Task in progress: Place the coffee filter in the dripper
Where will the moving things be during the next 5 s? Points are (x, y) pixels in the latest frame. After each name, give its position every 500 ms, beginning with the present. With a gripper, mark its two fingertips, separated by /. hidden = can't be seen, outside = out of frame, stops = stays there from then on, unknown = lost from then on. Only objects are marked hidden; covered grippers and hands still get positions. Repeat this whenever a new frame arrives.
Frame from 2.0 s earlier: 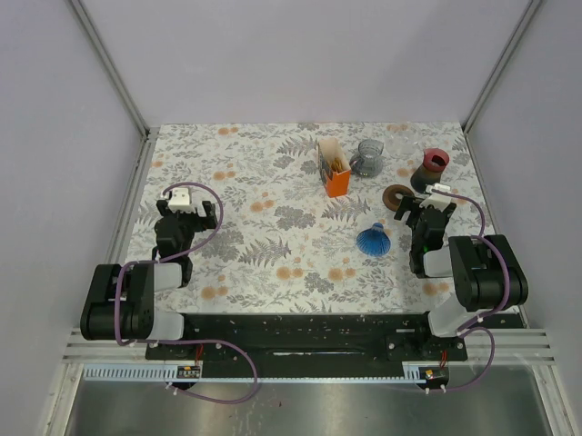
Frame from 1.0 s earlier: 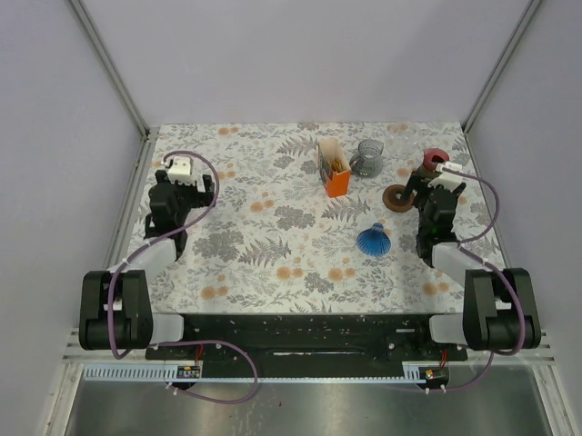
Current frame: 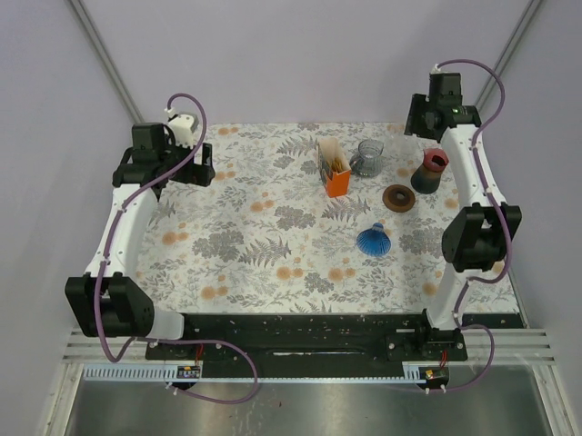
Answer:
glass carafe with handle: (368, 158) (368, 158) (368, 158) (367, 159) (363, 123) (302, 214) (289, 232) stops
robot's left gripper: (185, 167)/(213, 173) (183, 171)/(212, 177) (183, 172)/(212, 178) (182, 172)/(211, 178) (181, 171)/(210, 178) (178, 172)/(208, 178) stops
robot's right gripper: (410, 132)/(430, 135) (381, 141)/(397, 145) (370, 154)/(385, 156) (380, 157)/(381, 157) (382, 110)/(383, 110) (292, 205)/(292, 205) (281, 219)/(281, 218) (277, 224)/(272, 210) (309, 152)/(327, 131) (391, 175)/(407, 176) (399, 196)/(413, 199)

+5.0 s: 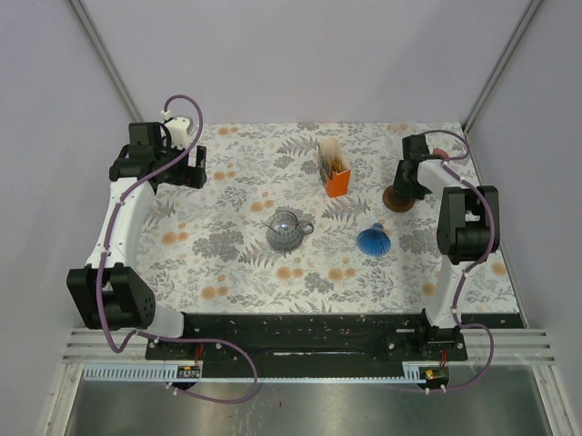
wooden ring holder: (398, 198) (399, 195) (398, 163) (305, 154) (290, 157) (277, 163) hidden (275, 218) (277, 212) (280, 212) (284, 217)
robot's left gripper: (175, 172)/(205, 178) (175, 172)/(205, 178) (184, 164)/(212, 171) (259, 153)/(280, 169) (275, 160)/(283, 164) (271, 166)/(273, 168) (249, 181)/(250, 184) (263, 215)/(262, 218) (269, 217)/(268, 218) (269, 215)/(268, 217) (248, 189)/(256, 220)
robot's right gripper: (399, 196)/(413, 199) (407, 196)/(407, 196) (410, 168)/(410, 168) (317, 147)/(317, 147) (299, 154)/(299, 154) (286, 166)/(307, 153) (301, 158)/(326, 151) (295, 185)/(316, 177) (278, 215)/(297, 202) (281, 209)/(289, 204) (290, 213)/(299, 207)

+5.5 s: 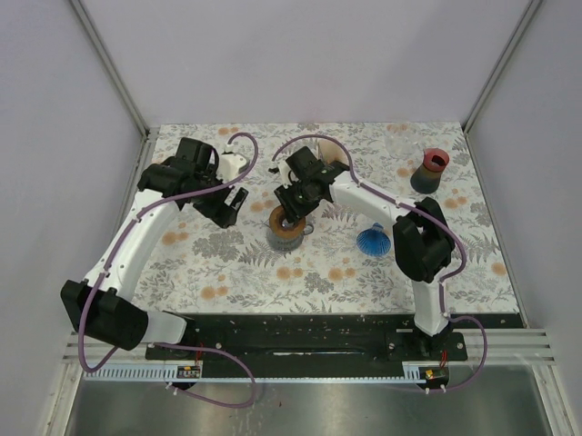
blue ribbed cone dripper: (373, 241) (373, 241) (373, 241) (373, 241) (373, 241) (373, 241) (373, 241) (369, 238) (359, 216) (319, 193) (300, 194)
robot's left gripper: (213, 205)/(235, 222) (215, 213)/(238, 227) (216, 213)/(238, 226) (220, 198)/(243, 208) (234, 222)/(252, 230) (241, 241)/(259, 247) (252, 240)/(270, 243) (255, 225)/(273, 228) (243, 223)/(262, 226) (228, 187)/(250, 191) (249, 187)/(269, 191)
robot's right gripper: (289, 221)/(298, 214) (284, 222)/(296, 212) (279, 219)/(294, 207) (313, 200)/(335, 180) (367, 241)/(382, 215) (375, 240)/(388, 218) (378, 235)/(389, 219) (381, 227)/(381, 227) (372, 214)/(372, 214) (328, 184)/(328, 184) (302, 203)/(302, 203)

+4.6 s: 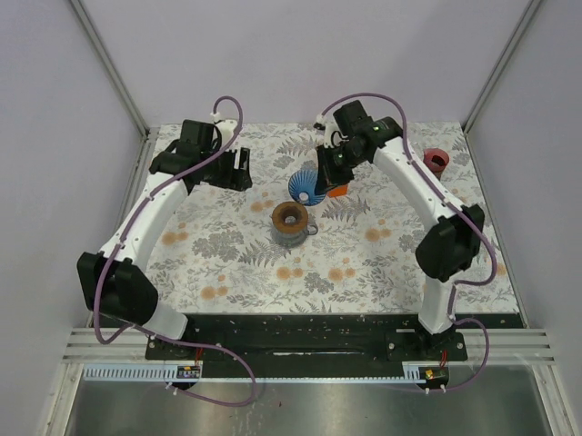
blue ribbed cone dripper: (307, 187) (298, 197) (290, 206) (289, 207) (289, 208) (288, 207) (284, 205) stops
robot's left gripper: (229, 179)/(251, 184) (254, 190)/(274, 194) (264, 205)/(279, 207) (272, 207)/(276, 207) (275, 209)/(275, 209) (273, 207)/(274, 207) (263, 206)/(273, 207) (259, 195)/(277, 199) (251, 187)/(271, 191) (250, 186)/(269, 190) (252, 165)/(272, 175)
robot's right gripper: (317, 193)/(317, 193) (301, 205)/(301, 205) (302, 212)/(302, 212) (301, 214)/(301, 214) (300, 216)/(300, 216) (297, 216)/(301, 216) (290, 200)/(300, 199) (308, 181)/(322, 179) (343, 156)/(360, 153) (350, 164)/(350, 164) (361, 162)/(361, 162)

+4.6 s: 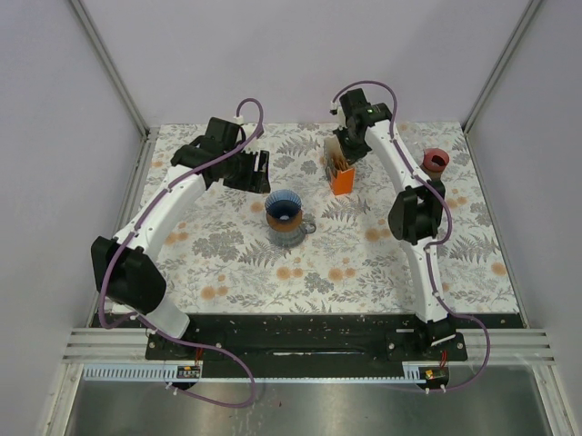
orange box of coffee filters: (338, 166) (328, 156) (311, 164) (289, 185) (282, 187) (276, 191) (271, 191) (269, 183) stops
robot's left gripper: (249, 186)/(269, 189) (253, 155)/(274, 167) (260, 129)/(283, 154) (260, 140)/(279, 170) (268, 160)/(271, 164) (270, 163)/(270, 163) (253, 166)/(253, 166) (251, 161)/(251, 161) stops
robot's right gripper: (350, 164)/(350, 164) (362, 157)/(362, 157) (327, 163)/(327, 163) (308, 178)/(308, 178) (304, 181)/(304, 181) (303, 179)/(308, 163) (300, 195)/(302, 186) (290, 193)/(291, 187) (282, 193)/(285, 184) (274, 184)/(279, 173) (277, 179)/(280, 171)

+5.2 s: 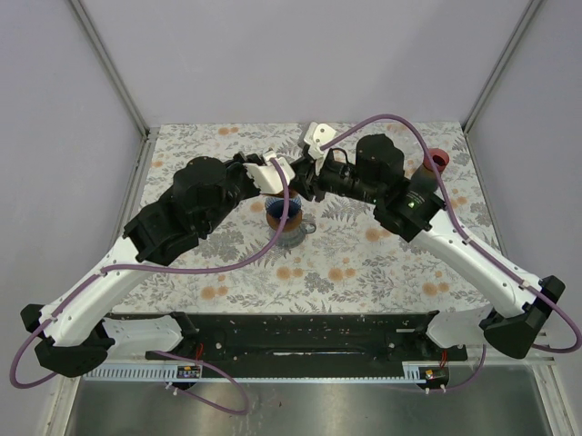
robot's right gripper: (279, 178)/(284, 168) (275, 180)/(280, 170) (276, 174)/(276, 174) (281, 178)/(281, 178) (283, 190)/(283, 190) (281, 192)/(282, 189) (280, 200)/(285, 184) (286, 193)/(293, 176) (283, 186)/(288, 174) (282, 183)/(286, 176) (282, 180)/(282, 180)

